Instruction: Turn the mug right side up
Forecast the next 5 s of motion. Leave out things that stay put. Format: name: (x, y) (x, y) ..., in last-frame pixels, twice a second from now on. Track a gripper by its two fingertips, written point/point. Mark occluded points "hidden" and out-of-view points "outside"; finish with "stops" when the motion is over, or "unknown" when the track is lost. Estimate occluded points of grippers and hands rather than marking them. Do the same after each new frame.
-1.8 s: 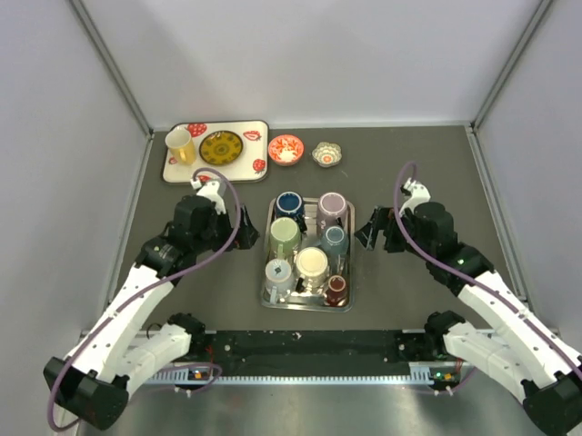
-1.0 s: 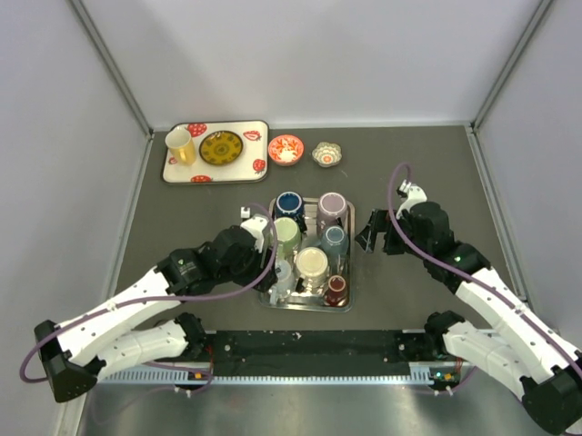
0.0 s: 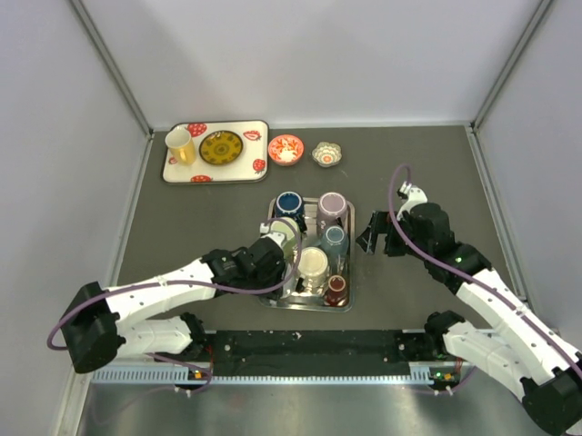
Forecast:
pale blue footed mug: (281, 276) (282, 276) (281, 275) (280, 273) (279, 272) (280, 256) (288, 226) (309, 189) (323, 189) (332, 186) (330, 181)
robot's left gripper: (266, 289)/(280, 293) (272, 291)/(274, 292) (268, 290)/(275, 293) (264, 286)/(272, 288) (271, 285)/(271, 285) (271, 294)/(271, 294) (273, 248)/(273, 249) (310, 210)/(310, 210) (331, 215)/(331, 215) (332, 211)/(332, 211) (335, 206)/(335, 206)
robot's right gripper: (358, 239)/(385, 238) (358, 239)/(385, 238) (358, 240)/(385, 239) (358, 242)/(386, 241) (358, 243)/(385, 242) (355, 245)/(381, 243) (346, 236)/(363, 231) (342, 237)/(347, 231) (340, 223)/(343, 220) (340, 210)/(341, 208) (337, 202)/(337, 202)

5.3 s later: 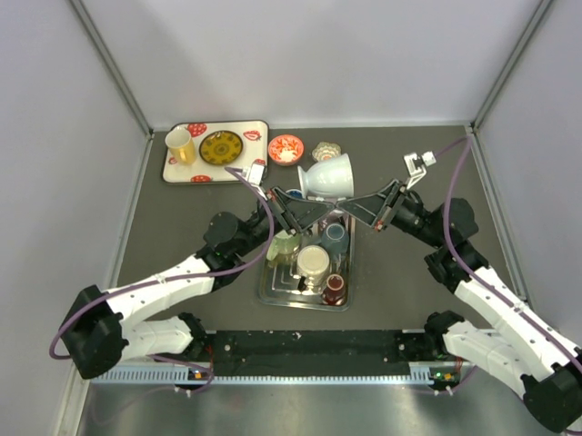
pale blue footed mug: (328, 179) (327, 192) (398, 153) (442, 168) (440, 179) stops
robot's left gripper: (334, 206)/(334, 206) (325, 213)/(326, 215) (275, 215)/(280, 215) (263, 234)/(272, 232) (263, 239)/(273, 237) (264, 241)/(274, 238) (257, 245)/(277, 243) (287, 279)/(304, 286) (296, 274)/(309, 281) (300, 276)/(307, 280) (301, 277)/(304, 279)
robot's right gripper: (337, 202)/(337, 202) (340, 213)/(340, 213) (398, 154)/(399, 154) (440, 175)/(441, 175) (436, 187)/(437, 187) (429, 189)/(444, 195) (388, 172)/(414, 180) (368, 225)/(393, 226) (368, 229)/(391, 229) stops

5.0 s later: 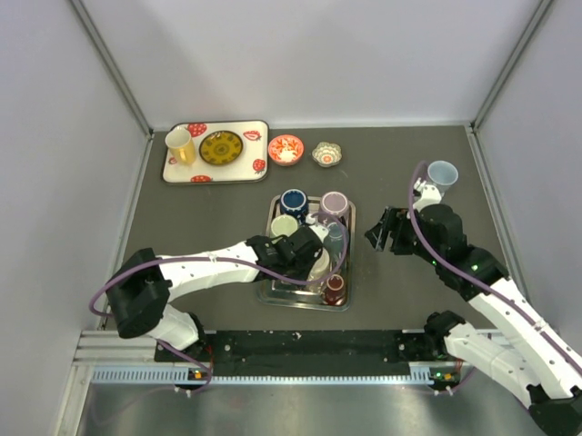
cream mug with black handle: (314, 265) (307, 250) (301, 213) (320, 201) (332, 198) (331, 193) (328, 193) (349, 177) hidden hidden hidden
robot's left gripper: (301, 277)/(304, 279) (292, 270)/(295, 272) (285, 235)/(288, 236) (313, 223)/(315, 224) (327, 224)/(328, 225) (327, 219)/(328, 220) (317, 226)/(319, 229) (279, 220)/(285, 223) (245, 228)/(255, 228) (240, 231)/(252, 231) (247, 236)/(265, 236)
robot's right gripper: (367, 233)/(390, 233) (364, 235)/(386, 235) (357, 246)/(369, 239) (347, 245)/(347, 239) (334, 232)/(331, 228) (331, 223)/(330, 223) (329, 228)/(329, 227) (347, 206)/(348, 206) (393, 186)/(395, 186) (389, 167)/(391, 168) (400, 167)/(402, 168)

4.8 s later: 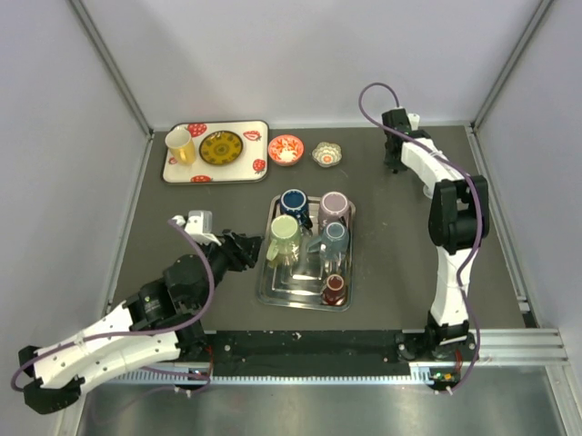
robot's left gripper: (246, 235)/(262, 235) (249, 237)/(266, 238) (252, 240)/(271, 241) (269, 243)/(300, 247) (303, 236)/(323, 251) (305, 241)/(315, 259) (314, 232)/(320, 250) (316, 237)/(319, 249) (318, 242)/(319, 244) (317, 246)/(317, 248) (310, 243)/(311, 246)
robot's right gripper: (396, 168)/(399, 168) (407, 170)/(409, 170) (399, 172)/(414, 175) (365, 171)/(386, 174) (370, 215)/(388, 215) (373, 220)/(391, 219) (373, 221)/(390, 220) (373, 221)/(391, 220) (374, 221)/(391, 220) stops

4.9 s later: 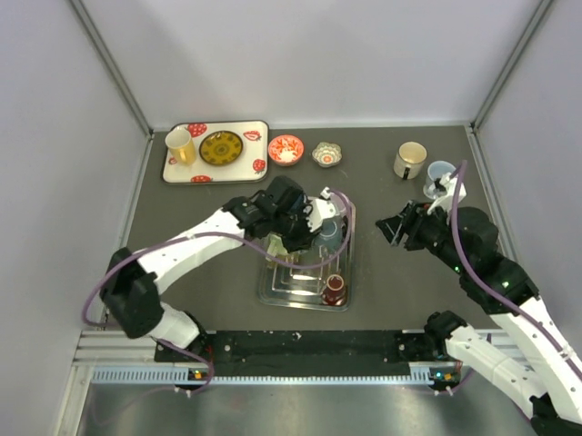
grey-teal mug: (328, 236) (329, 197) (331, 194) (334, 193) (335, 192) (334, 187) (359, 168) (376, 154) hidden (467, 204) (466, 201)
robot's left gripper: (310, 244)/(311, 247) (320, 214)/(322, 216) (330, 214)/(331, 215) (332, 211)/(332, 212) (336, 214)/(336, 215) (336, 210)/(336, 212) (327, 214)/(329, 223) (266, 209)/(277, 209) (267, 228)/(283, 227) (268, 234)/(285, 233) (272, 239)/(290, 237)
robot's right gripper: (377, 221)/(394, 220) (375, 224)/(390, 223) (351, 245)/(357, 236) (340, 235)/(340, 228) (333, 225)/(332, 223) (333, 223)/(332, 222) (335, 226)/(335, 225) (407, 179)/(409, 180) (456, 228)/(459, 229) (458, 221)/(460, 222) (453, 219)/(455, 220)

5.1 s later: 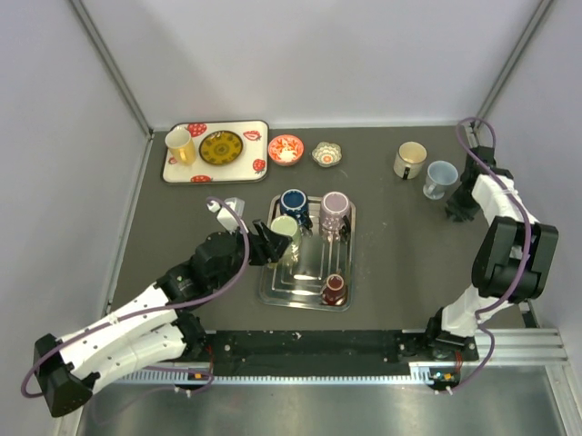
light green mug: (285, 235) (285, 235) (285, 235) (286, 235) (287, 236) (289, 236) (289, 236) (287, 236) (285, 227) (296, 198) (316, 199)
robot's left gripper: (272, 239)/(290, 238) (274, 240)/(291, 239) (258, 239)/(283, 239) (259, 246)/(279, 254) (274, 245)/(285, 253) (268, 240)/(283, 250) (273, 244)/(280, 249) (278, 248)/(278, 248) (266, 247)/(268, 248) (292, 221)/(293, 221) (313, 225)/(314, 226)
robot's right gripper: (453, 218)/(455, 219) (449, 210)/(463, 220) (406, 200)/(425, 209) (364, 229)/(382, 230) (366, 235)/(383, 236) (363, 237)/(380, 237) (363, 237)/(379, 237) (363, 237)/(379, 237) (358, 239)/(373, 238) (342, 254)/(349, 249) (328, 244)/(332, 239)

